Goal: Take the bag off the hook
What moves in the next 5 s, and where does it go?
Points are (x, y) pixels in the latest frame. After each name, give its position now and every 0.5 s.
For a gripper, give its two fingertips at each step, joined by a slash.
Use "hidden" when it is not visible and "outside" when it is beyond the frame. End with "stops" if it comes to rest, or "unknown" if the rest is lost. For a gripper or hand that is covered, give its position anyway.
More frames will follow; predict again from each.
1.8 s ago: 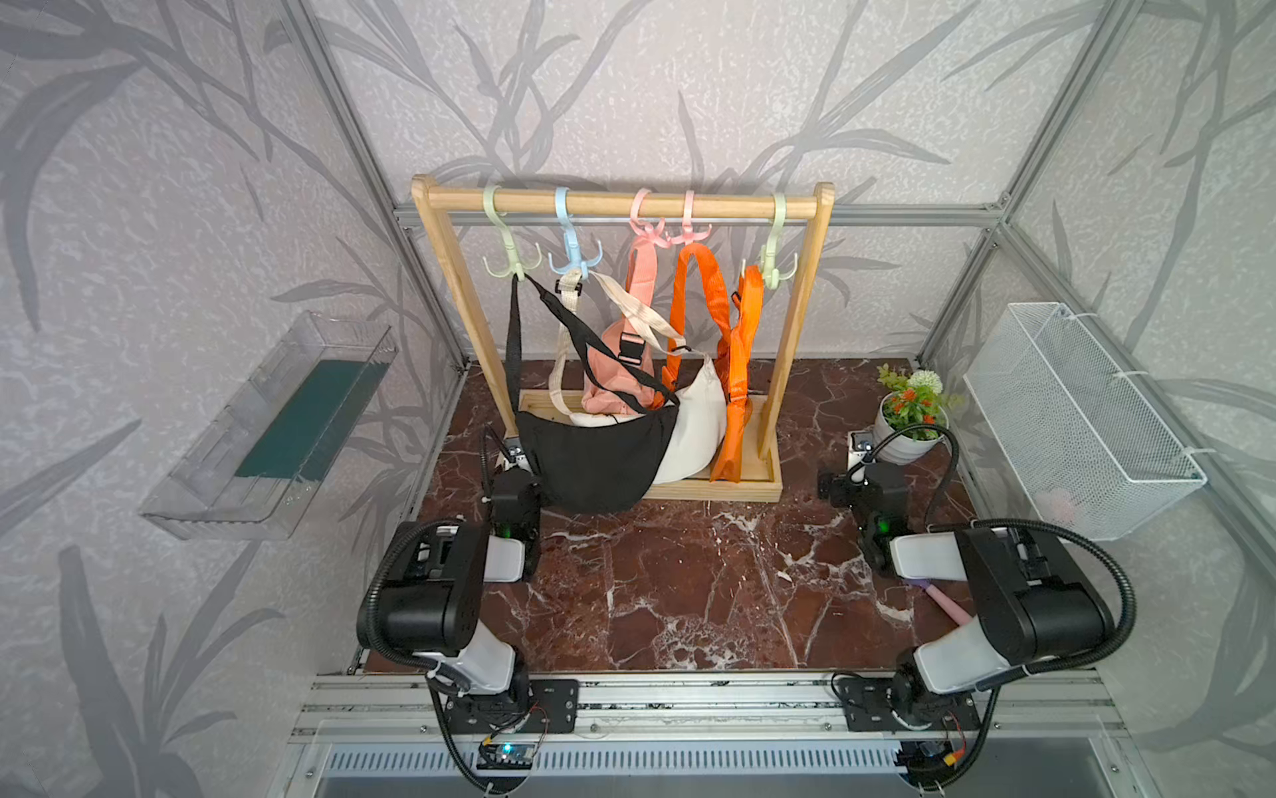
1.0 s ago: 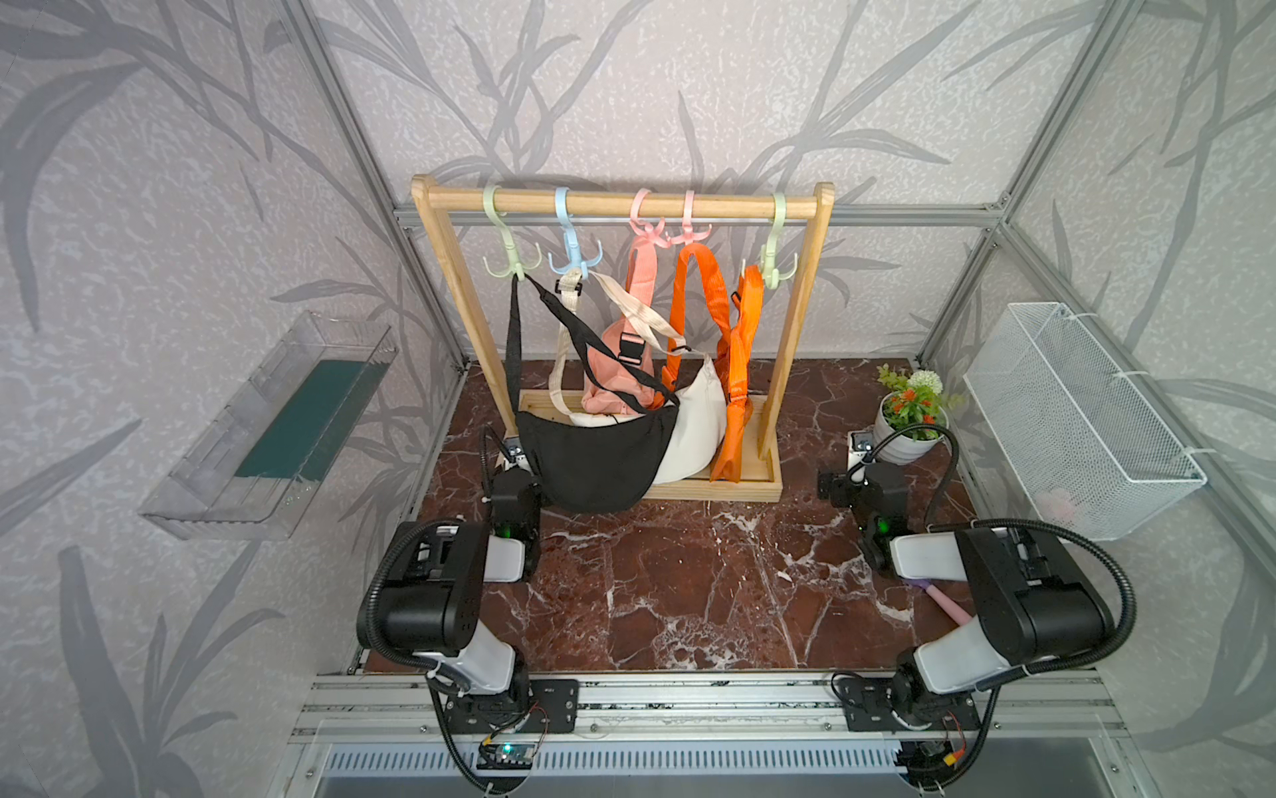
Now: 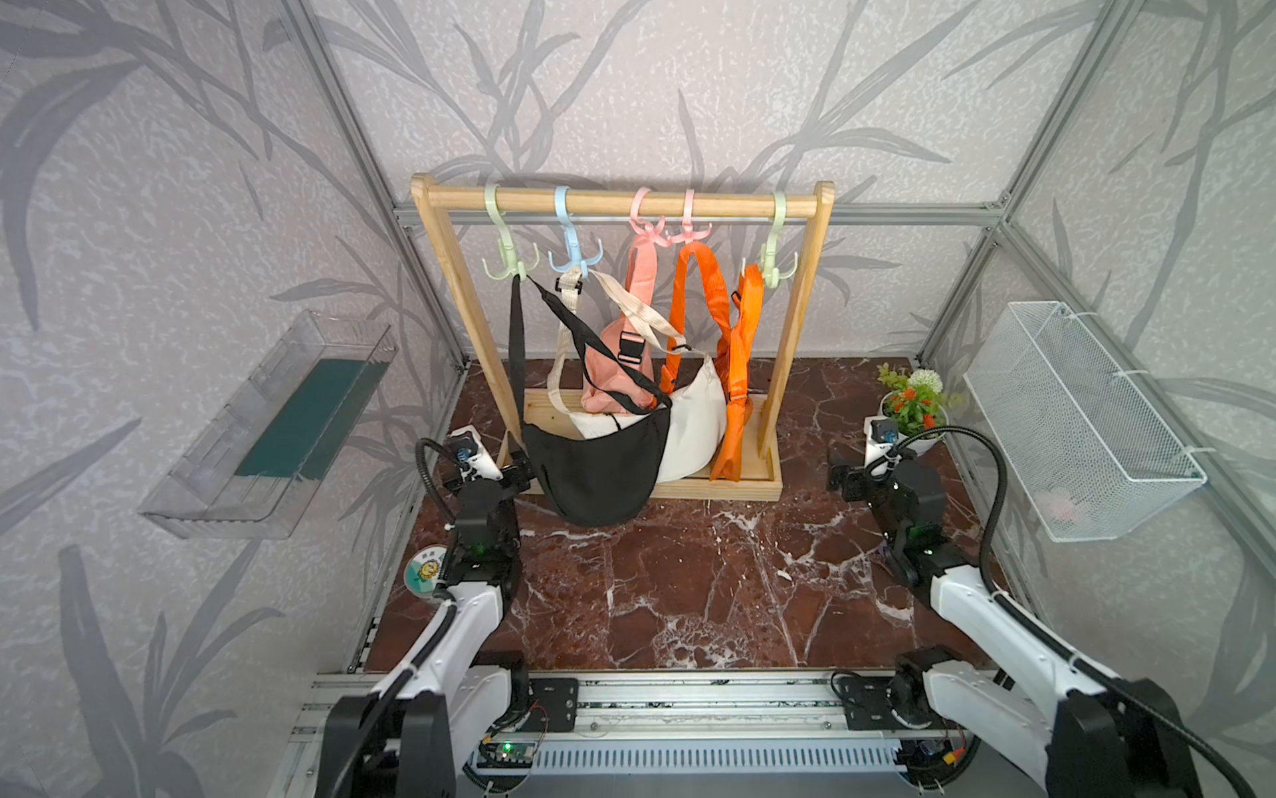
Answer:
wooden rack with hooks: (626, 343) (626, 343) (626, 343) (626, 343) (626, 341) (625, 344) (624, 347) (626, 347) (637, 347) (660, 345) (698, 340)
black sling bag: (594, 455) (570, 448) (546, 441) (546, 441) (546, 439) (549, 445) (552, 451) (554, 455) (563, 459) (580, 459) (610, 449)
cream sling bag: (654, 415) (654, 416) (654, 417) (654, 417) (654, 417) (657, 418) (660, 421) (664, 423) (670, 423) (684, 421) (713, 417)
pink sling bag: (620, 363) (620, 363) (620, 363) (620, 363) (620, 363) (620, 365) (618, 367) (620, 369) (628, 369) (642, 369) (672, 362)
dark orange sling bag: (698, 371) (698, 371) (698, 371) (698, 371) (698, 371) (699, 372) (702, 373) (704, 375) (713, 374) (728, 371) (755, 368)
bright orange sling bag: (736, 379) (736, 379) (736, 379) (736, 379) (736, 377) (737, 378) (742, 379) (746, 377) (752, 375) (766, 373) (798, 368)
robot's left gripper: (462, 453)/(508, 437) (436, 410)/(476, 391) (421, 362)/(459, 343) (446, 340)/(478, 325) (462, 318)/(481, 311) (468, 321)/(478, 319) (468, 335)/(478, 333) (469, 341)/(479, 339) (474, 345)/(485, 343) (499, 345)/(510, 344) (539, 337)/(549, 336)
robot's right gripper: (829, 448)/(880, 443) (803, 429)/(849, 419) (773, 381)/(818, 375) (761, 371)/(801, 367) (766, 360)/(794, 357) (781, 353)/(796, 351) (788, 349)/(818, 345) (778, 339)/(807, 334) (789, 330)/(799, 328) (814, 328)/(823, 326) (848, 325)/(857, 324)

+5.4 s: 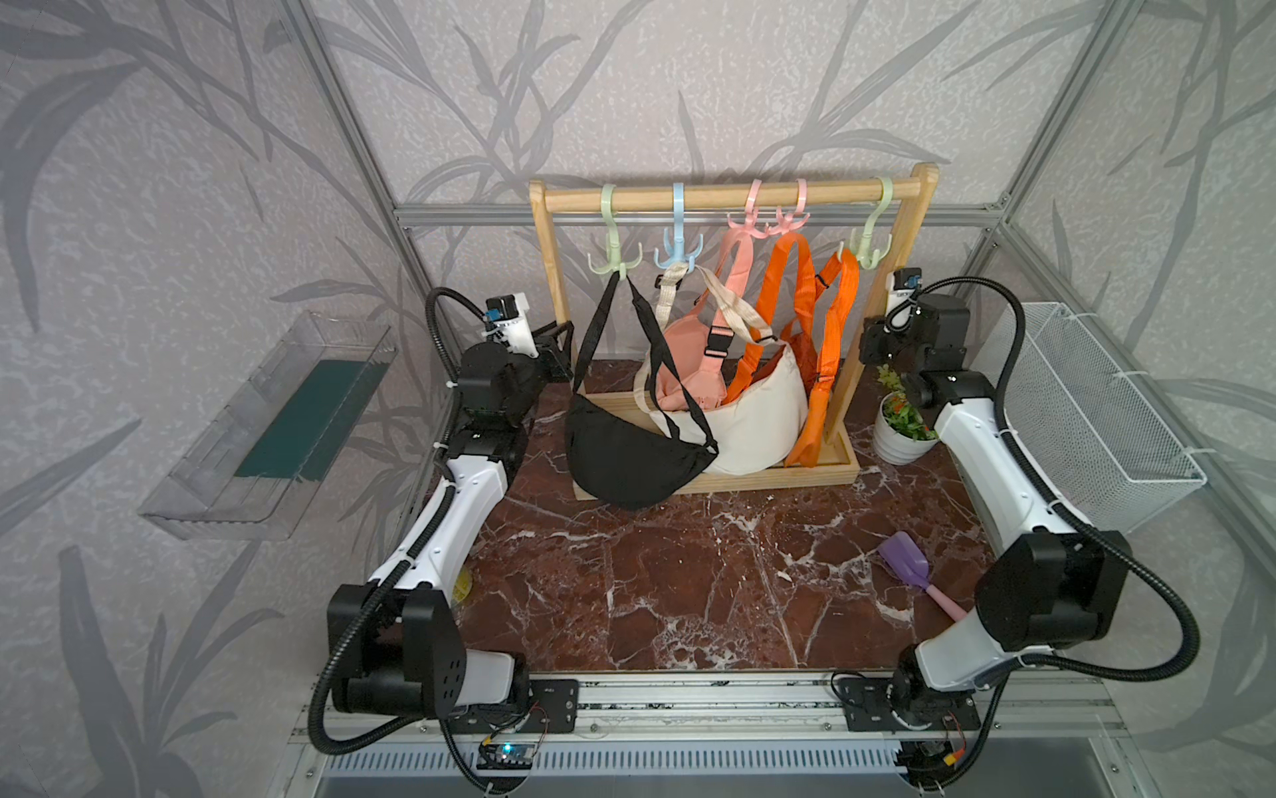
black sling bag: (634, 441) (638, 441) (638, 441) (638, 441) (638, 441) (638, 441) (638, 441) (636, 431) (642, 393) (634, 468) (630, 571)
robot's left gripper: (564, 327)/(573, 326) (562, 340)/(582, 336) (527, 329)/(560, 326) (555, 309)/(586, 312) (580, 312)/(609, 317) (589, 315)/(617, 321) (605, 319)/(606, 319) (598, 311)/(599, 312) (569, 286)/(570, 286) (523, 337)/(524, 337) (503, 476)/(504, 476)
robot's right gripper: (863, 321)/(874, 321) (866, 323)/(908, 325) (899, 336)/(940, 340) (736, 384)/(768, 366) (663, 368)/(696, 350) (644, 359)/(667, 348) (657, 354)/(659, 353) (670, 340)/(671, 339) (681, 298)/(682, 297) (701, 330)/(702, 329) (668, 490)/(668, 488)

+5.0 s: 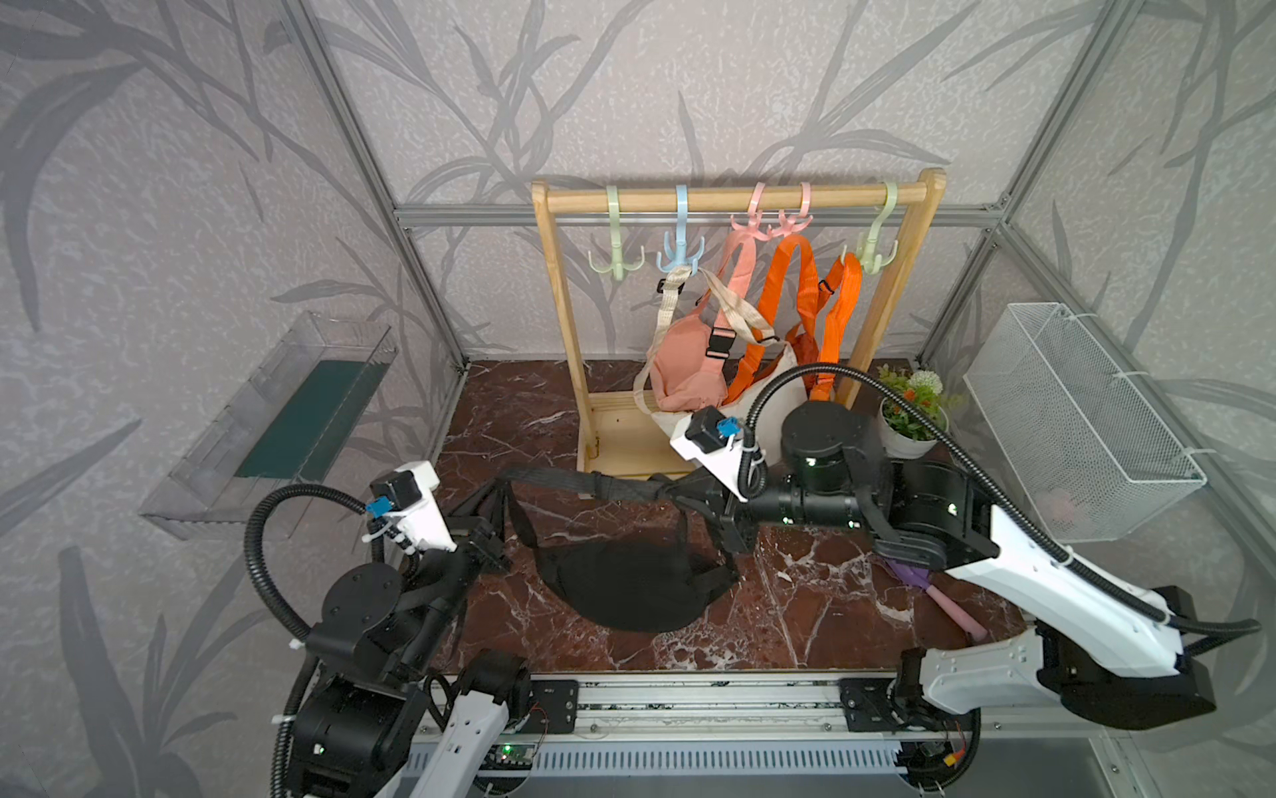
black sling bag: (630, 571) (584, 593) stops
robot's left gripper: (503, 476)/(504, 476) (487, 522)/(488, 521) (479, 508)/(480, 508) (444, 519)/(493, 495) (449, 515)/(498, 491) (473, 504)/(517, 486) (517, 440)/(552, 429) (552, 383)/(584, 380) (583, 357)/(615, 364) (598, 348)/(628, 362) (608, 328)/(637, 339)
robot's right gripper: (668, 489)/(668, 488) (619, 509)/(620, 508) (581, 509)/(582, 508) (555, 522)/(577, 495) (590, 518)/(616, 488) (636, 496)/(667, 469) (690, 462)/(724, 436) (719, 427)/(753, 399) (736, 432)/(768, 400) (743, 423)/(781, 388) (774, 355)/(810, 337)

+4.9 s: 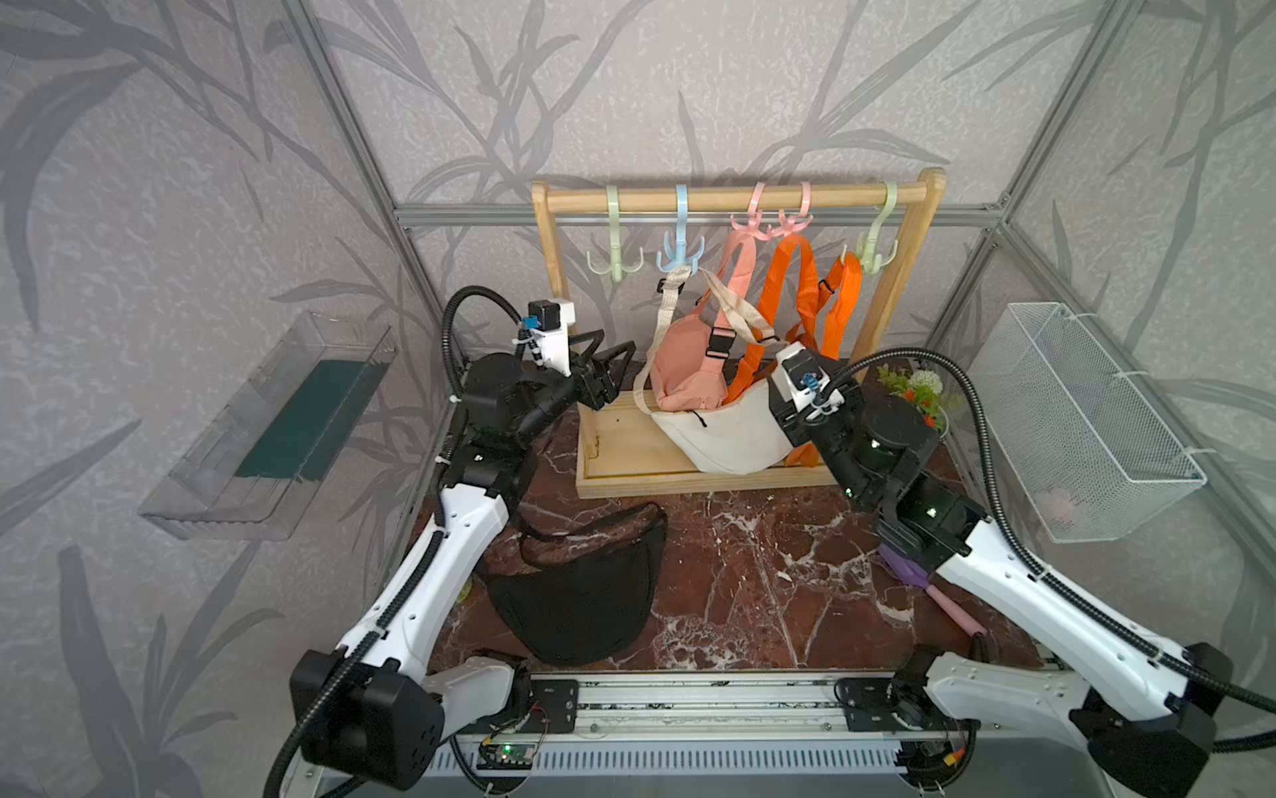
cream sling bag: (728, 415) (728, 415) (728, 415) (728, 415) (728, 415) (728, 415) (716, 413) (680, 406) (662, 394) (663, 398) (663, 404)
robot's left gripper: (603, 334)/(633, 345) (624, 314)/(652, 324) (638, 317)/(667, 327) (652, 313)/(669, 318) (660, 319)/(661, 319) (658, 317)/(659, 318) (654, 304)/(654, 304) (639, 288)/(639, 288) (624, 272)/(625, 272) stops
robot's right gripper: (769, 372)/(807, 350) (745, 339)/(781, 319) (719, 314)/(748, 297) (702, 290)/(722, 278) (707, 287)/(716, 281) (711, 286)/(716, 283) (728, 261)/(733, 259) (729, 245)/(733, 242) (721, 227)/(726, 224) (706, 235)/(710, 232) (703, 228)/(706, 225)

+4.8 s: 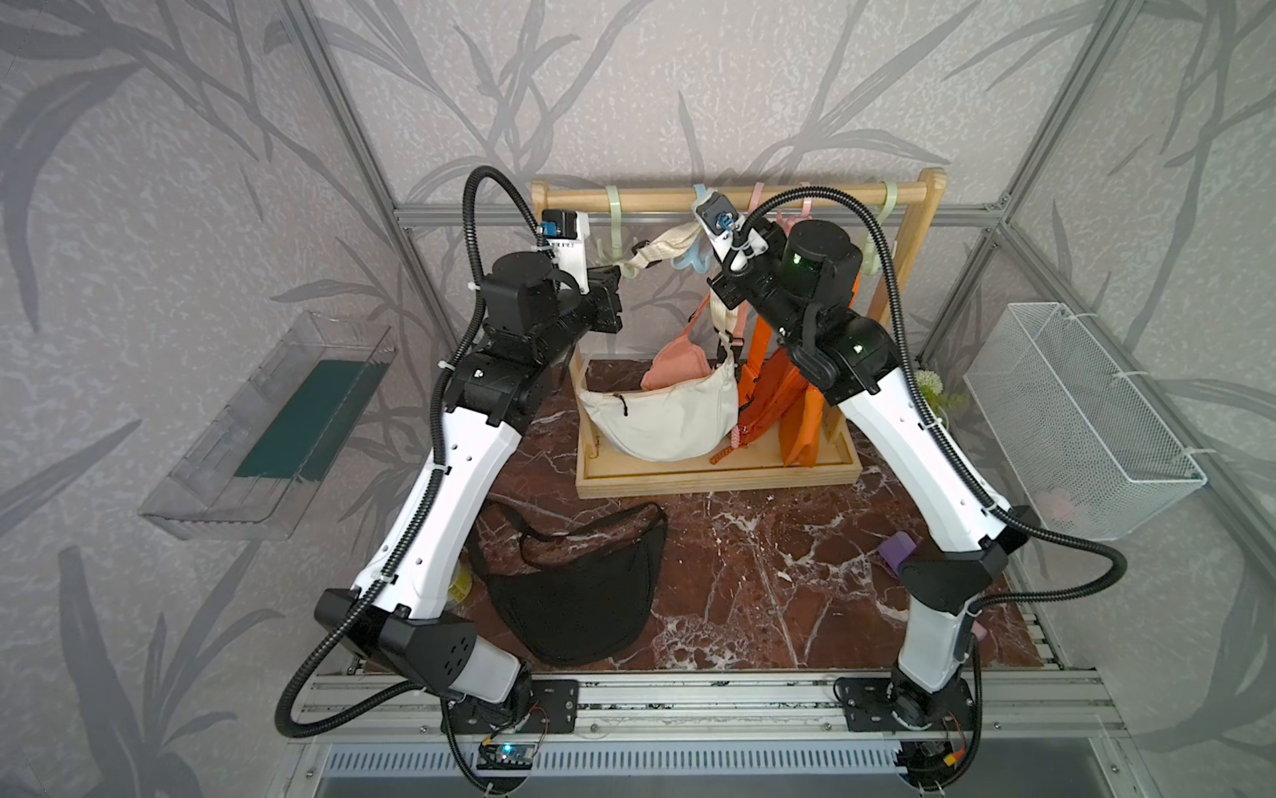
cream sling bag: (664, 401) (662, 409) (633, 470) (640, 569) (623, 588) (607, 588) stops
robot's left gripper: (617, 270)/(618, 270) (599, 268)/(600, 268) (580, 308)/(581, 309) (566, 412)/(567, 413) (559, 444)/(559, 444) (569, 410)/(569, 410) (579, 449)/(580, 449) (555, 444)/(594, 444) (555, 442)/(595, 442) (570, 405)/(610, 406) (595, 364)/(629, 367)
robot's right gripper: (708, 228)/(712, 225) (681, 260)/(684, 256) (676, 333)/(680, 328) (661, 477)/(664, 470) (675, 501)/(681, 488) (667, 562)/(688, 513) (650, 563)/(671, 521) (648, 541)/(674, 503) (657, 521)/(687, 486) (678, 480)/(710, 453) (737, 419)/(770, 403)

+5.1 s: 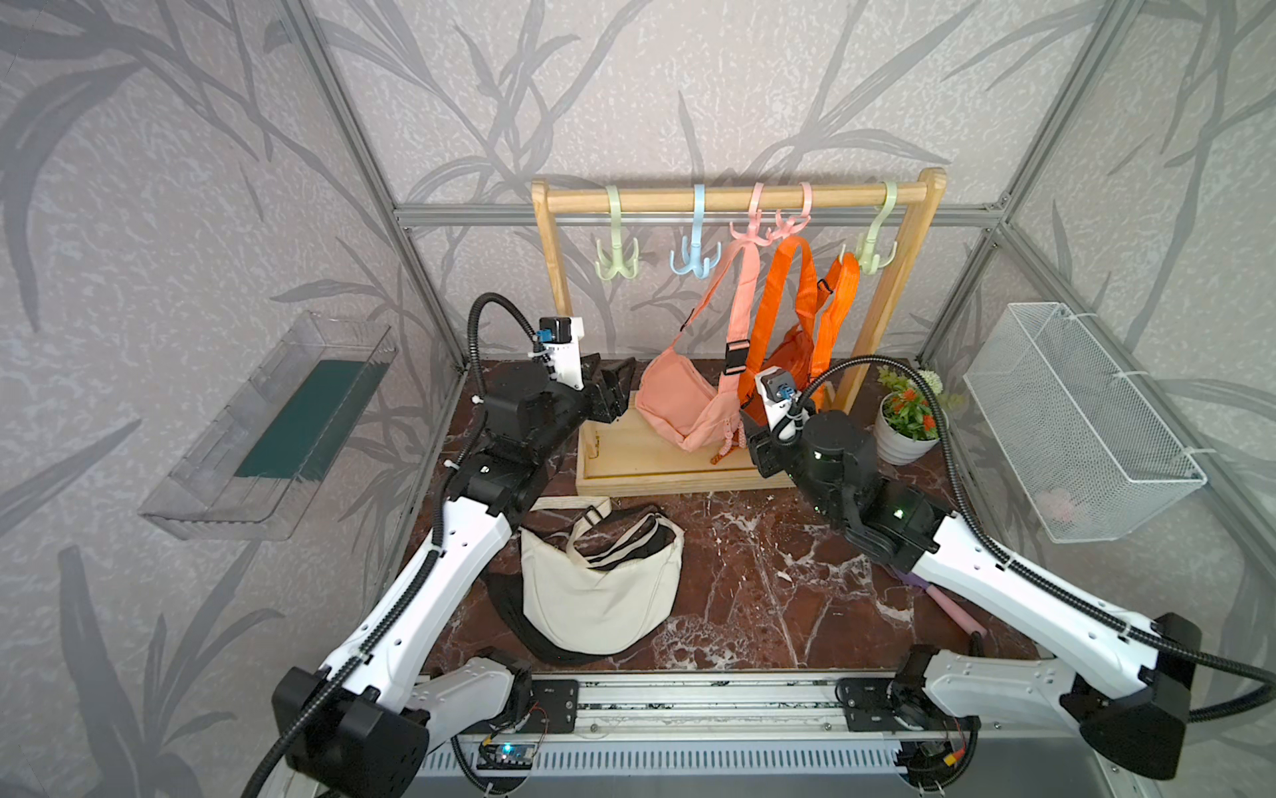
pink sling bag: (694, 391) (694, 391) (694, 391) (694, 391) (694, 391) (694, 391) (694, 391) (694, 389) (701, 391) (718, 396) (730, 404)
robot's left gripper: (599, 358)/(633, 362) (624, 334)/(655, 340) (650, 317)/(678, 326) (665, 309)/(692, 318) (680, 309)/(703, 318) (693, 306)/(694, 306) (692, 302)/(693, 303) (688, 298)/(688, 298) (683, 308)/(683, 308) (693, 305)/(694, 305) (697, 304)/(698, 304)
robot's right gripper: (742, 412)/(775, 397) (745, 373)/(776, 361) (722, 332)/(754, 319) (725, 313)/(754, 303) (729, 314)/(755, 305) (729, 318)/(744, 313) (734, 319)/(741, 317) (738, 318)/(740, 317) (745, 314)/(747, 313) (764, 305)/(766, 304) (786, 312)/(788, 311)

